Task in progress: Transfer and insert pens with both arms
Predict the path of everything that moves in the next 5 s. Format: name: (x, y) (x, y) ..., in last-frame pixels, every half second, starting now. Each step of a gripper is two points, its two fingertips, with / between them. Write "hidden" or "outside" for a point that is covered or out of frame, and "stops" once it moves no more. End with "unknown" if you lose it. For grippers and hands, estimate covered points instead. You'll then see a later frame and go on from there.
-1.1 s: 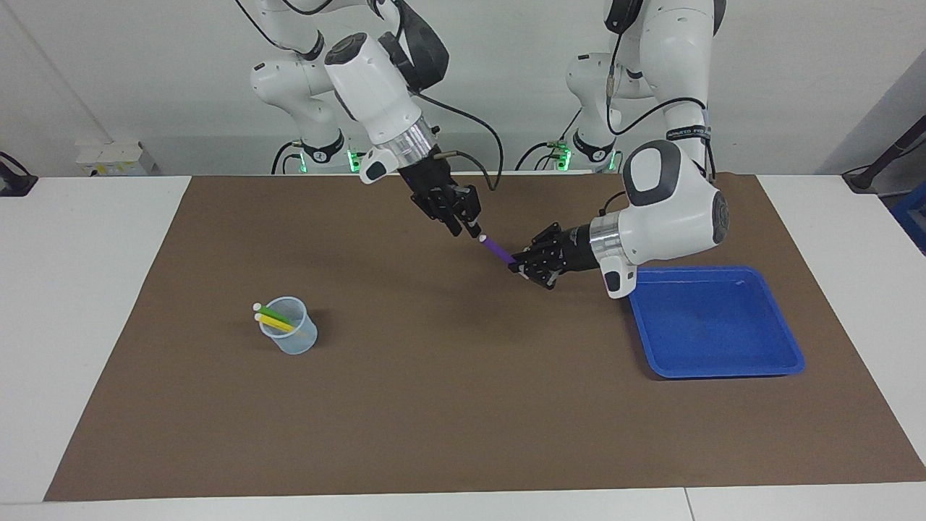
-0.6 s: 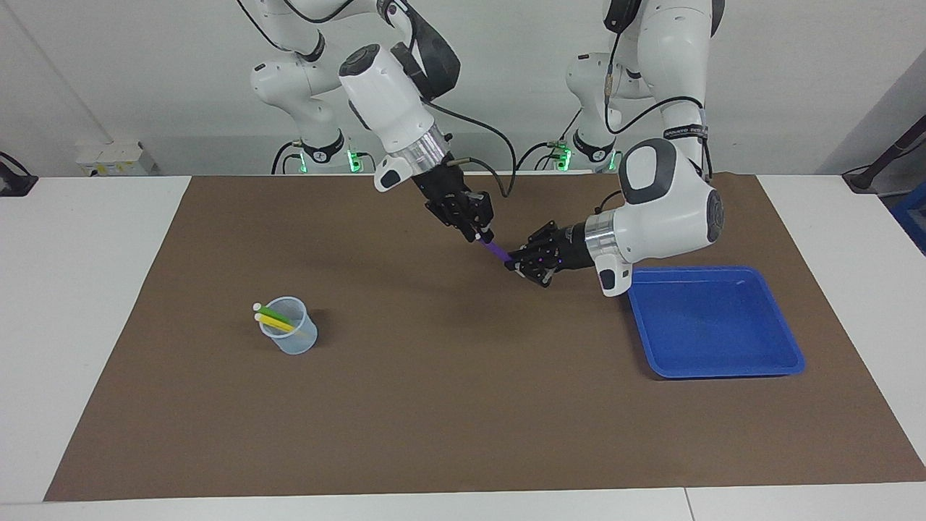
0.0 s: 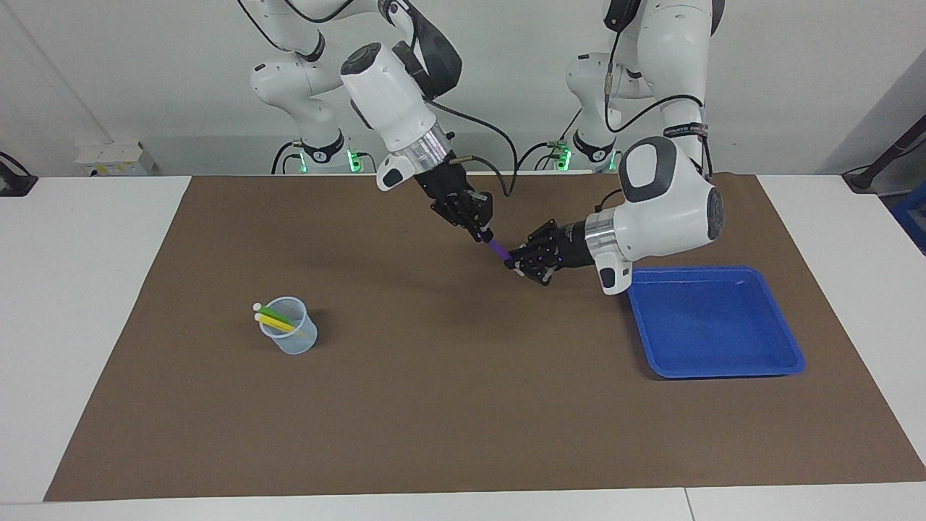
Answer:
purple pen: (501, 253) (498, 253) (475, 250) (399, 247) (319, 250) (275, 261) (270, 275) (271, 289) (279, 295) (280, 308) (281, 315)
robot's left gripper: (508, 266)/(510, 259) (508, 266)/(510, 258) (510, 272)/(520, 238) (540, 279)/(559, 253) (602, 285)/(633, 273) (654, 280)/(702, 278) (666, 233)/(720, 232) stops
robot's right gripper: (482, 239)/(489, 240) (482, 239)/(489, 239) (470, 239)/(478, 239) (390, 237)/(399, 236) (307, 241)/(317, 240) (263, 252)/(273, 250) (255, 265)/(265, 262) (258, 281)/(268, 279) (267, 284)/(277, 281) (259, 285)/(292, 277) (248, 279)/(297, 267)

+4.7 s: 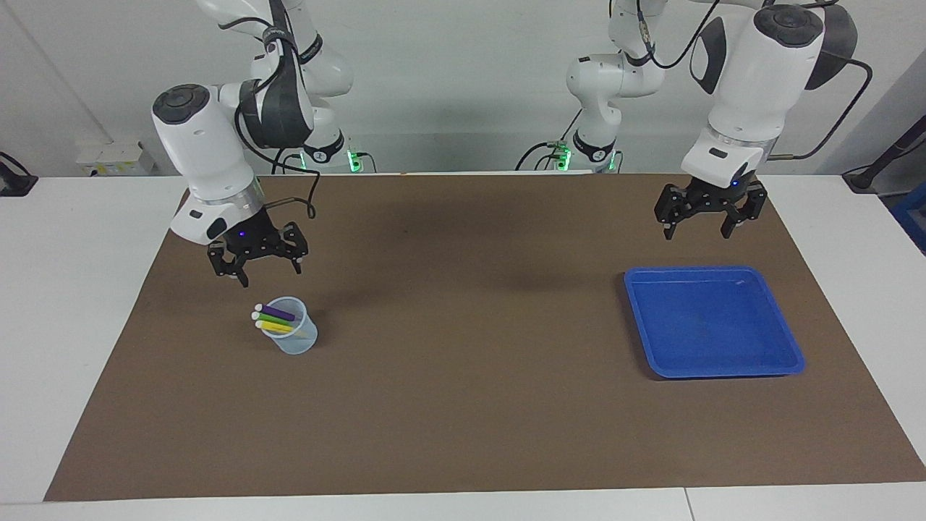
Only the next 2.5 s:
robot's right gripper: (249, 284)/(297, 271) (246, 272)/(296, 260) (244, 242)/(295, 235) (243, 212)/(294, 209) (226, 193)/(278, 192) (218, 192)/(270, 192)

